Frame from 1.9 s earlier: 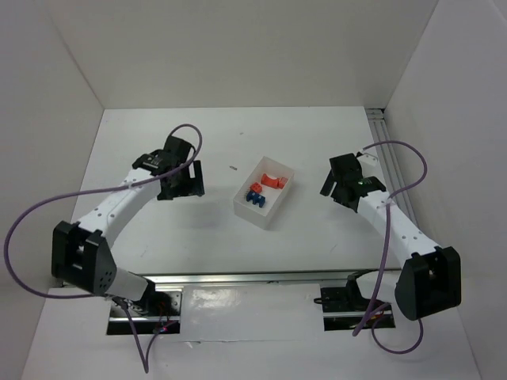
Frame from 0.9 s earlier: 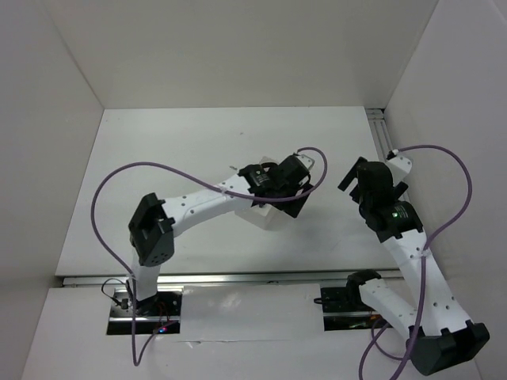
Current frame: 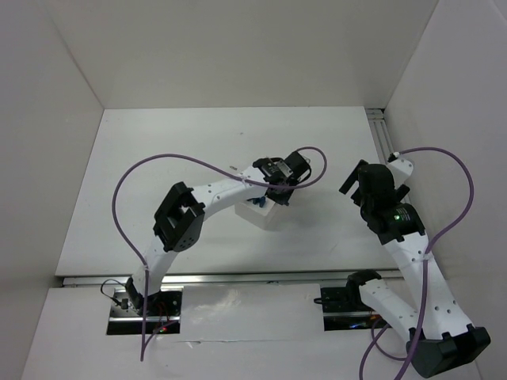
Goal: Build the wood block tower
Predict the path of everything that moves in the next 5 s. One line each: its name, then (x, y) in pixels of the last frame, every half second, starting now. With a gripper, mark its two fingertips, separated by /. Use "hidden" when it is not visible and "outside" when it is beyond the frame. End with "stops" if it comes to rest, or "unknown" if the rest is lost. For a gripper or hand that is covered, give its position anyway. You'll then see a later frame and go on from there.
white perforated bin: (265, 192) (285, 187) (294, 184) (294, 190) (304, 187) (312, 186) (321, 185) (326, 181) (324, 184) (293, 159) (230, 142)
red cube: hidden (280, 186) hidden hidden hidden hidden hidden hidden hidden hidden (300, 176)
blue notched block: (256, 199) (274, 192) hidden hidden hidden hidden (289, 184) stops
robot's left gripper: (280, 201)/(280, 201) (296, 186)/(296, 186) (294, 176)/(294, 176) (292, 178)/(292, 178) (301, 174)/(301, 174) (309, 173)/(309, 173) (318, 174)/(318, 174) (321, 171)/(321, 171) (323, 172)/(323, 172) (304, 160)/(304, 160) (230, 141)/(230, 141)
robot's right gripper: (351, 183)/(378, 199) (352, 175)/(379, 191) (352, 175)/(379, 190) (351, 176)/(379, 191) (351, 177)/(378, 192) (351, 178)/(378, 193) (351, 180)/(379, 195) (351, 180)/(378, 195) (350, 179)/(378, 194) (346, 166)/(375, 179) (337, 166)/(366, 177)

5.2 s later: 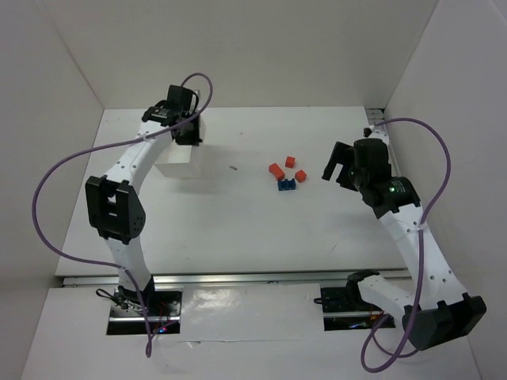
white perforated bin: (181, 147) (156, 151) (152, 146) stops
red arch block: (276, 171) (276, 171) (276, 171) (276, 171) (277, 171) (277, 172) (275, 173) (270, 175) (265, 179) (259, 179) (251, 176)
robot's left gripper: (197, 143)/(197, 143) (170, 153)/(170, 153) (154, 140)/(179, 142) (202, 146)/(230, 149) (204, 202)/(230, 201) (207, 203)/(233, 202) (207, 203)/(232, 202) (198, 201)/(223, 198) (195, 202)/(220, 199) (190, 203)/(216, 200) (181, 199)/(208, 195)
robot's right gripper: (327, 169)/(354, 178) (317, 174)/(343, 182) (311, 175)/(337, 182) (287, 170)/(314, 173) (274, 175)/(298, 173) (269, 174)/(285, 171) (271, 174)/(280, 172) (262, 174)/(270, 174) (252, 175)/(274, 177) (235, 182)/(257, 182) (227, 175)/(249, 175)

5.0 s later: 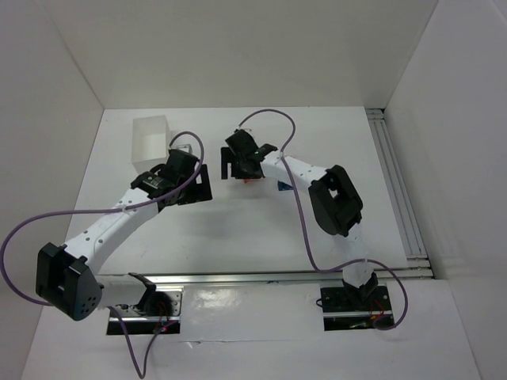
red cube: hidden (300, 176) (300, 176) (301, 177) hidden hidden (246, 169) stops
robot's left gripper: (182, 199)/(208, 195) (183, 198)/(209, 193) (196, 201)/(221, 197) (197, 200)/(222, 196) (198, 201)/(223, 196) (187, 190)/(212, 183) (176, 188)/(200, 179) (175, 191)/(200, 183) stops
robot's right gripper: (225, 176)/(247, 175) (289, 156)/(311, 161) (298, 169)/(317, 177) (297, 172)/(313, 181) (298, 175)/(307, 179) (270, 161)/(280, 162) (241, 166)/(251, 163) (241, 170)/(250, 167) (241, 172)/(250, 169) (242, 177)/(253, 173) (240, 178)/(260, 170)

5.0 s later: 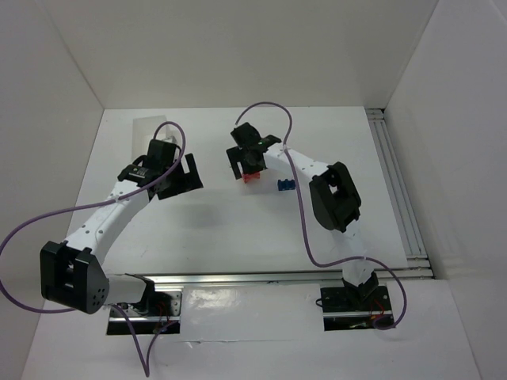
red cube: hidden (290, 161) (287, 161) (277, 161) (269, 159) (269, 159) (269, 160) hidden (283, 165) stops
robot's left gripper: (177, 193)/(201, 185) (177, 193)/(201, 185) (178, 193)/(202, 186) (178, 193)/(202, 186) (180, 194)/(204, 187) (181, 195)/(205, 188) (182, 195)/(206, 189) (182, 197)/(206, 191) stops
robot's right gripper: (241, 175)/(262, 167) (294, 138)/(314, 142) (281, 159)/(302, 163) (257, 159)/(276, 162) (262, 153)/(283, 152) (255, 160)/(273, 156) (261, 166)/(272, 164) (272, 165)/(281, 165) (277, 168)/(293, 171) (262, 163)/(278, 165) (271, 160)/(294, 160)

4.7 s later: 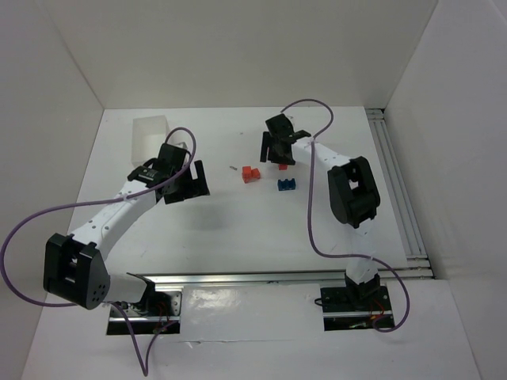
red cube: (283, 165) (283, 165) (281, 164) (273, 165) (262, 168) (260, 169) stops
robot's right gripper: (266, 160)/(284, 162) (272, 161)/(293, 162) (279, 163)/(287, 163) (268, 161)/(276, 160) (259, 167)/(267, 166) (256, 169)/(264, 167) (254, 169)/(262, 168) (253, 170)/(262, 168) (252, 168)/(263, 166) (244, 165)/(267, 161) (243, 169)/(266, 164)

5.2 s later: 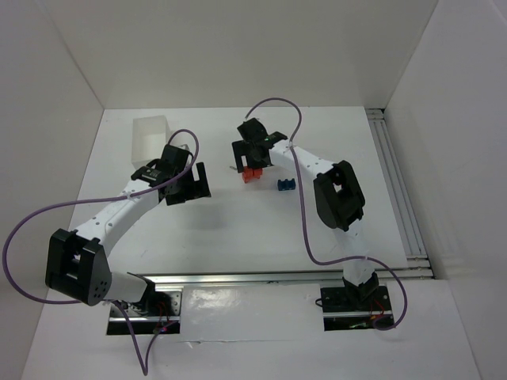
robot's right gripper: (243, 170)/(266, 165) (244, 171)/(264, 166) (243, 171)/(260, 167) (241, 173)/(257, 168) (239, 174)/(260, 168) (241, 174)/(260, 168) (242, 174)/(260, 168) (240, 174)/(263, 167) (236, 154)/(260, 149) (237, 160)/(260, 154) (239, 165)/(262, 159)

